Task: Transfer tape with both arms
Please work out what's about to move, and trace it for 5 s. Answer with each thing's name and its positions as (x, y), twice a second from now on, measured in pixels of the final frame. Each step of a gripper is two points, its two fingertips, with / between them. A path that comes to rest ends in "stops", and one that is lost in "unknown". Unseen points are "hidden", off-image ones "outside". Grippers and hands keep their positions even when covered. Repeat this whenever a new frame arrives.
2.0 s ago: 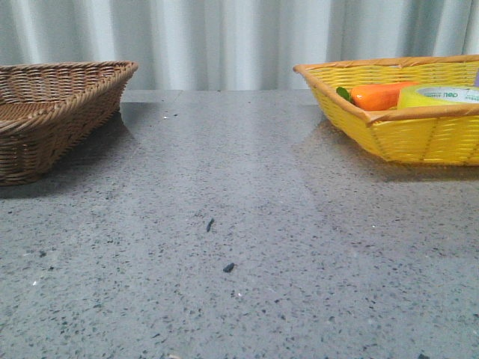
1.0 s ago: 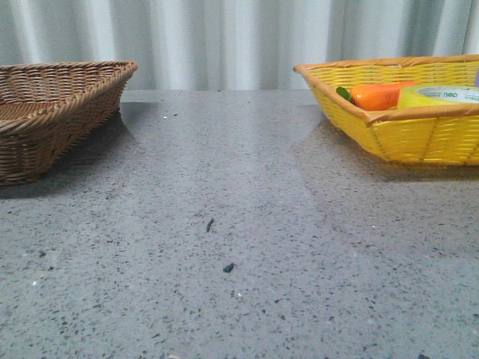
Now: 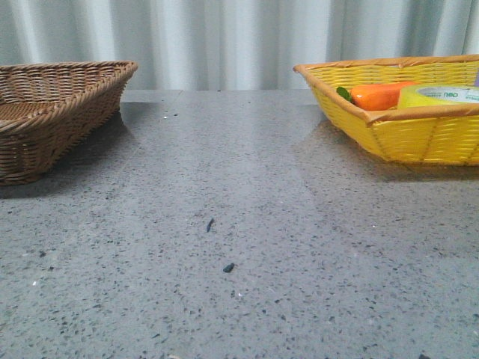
right gripper: outside outside outside outside outside outside (412, 45)/(459, 50) (391, 111)/(434, 109) outside outside outside

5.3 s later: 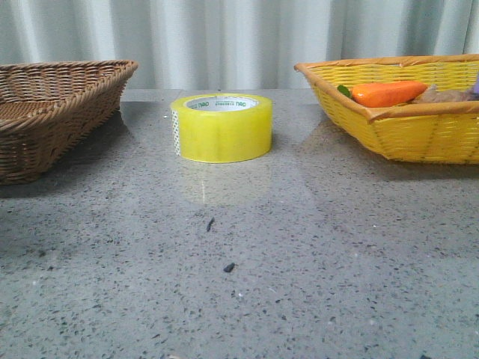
yellow tape roll: (222, 128) (222, 128) (222, 128) (221, 126) (229, 75) hidden (11, 47) (14, 84) (16, 108) stops
left gripper: outside outside outside (181, 104)/(208, 100) (194, 74)/(209, 68) outside outside outside outside outside outside

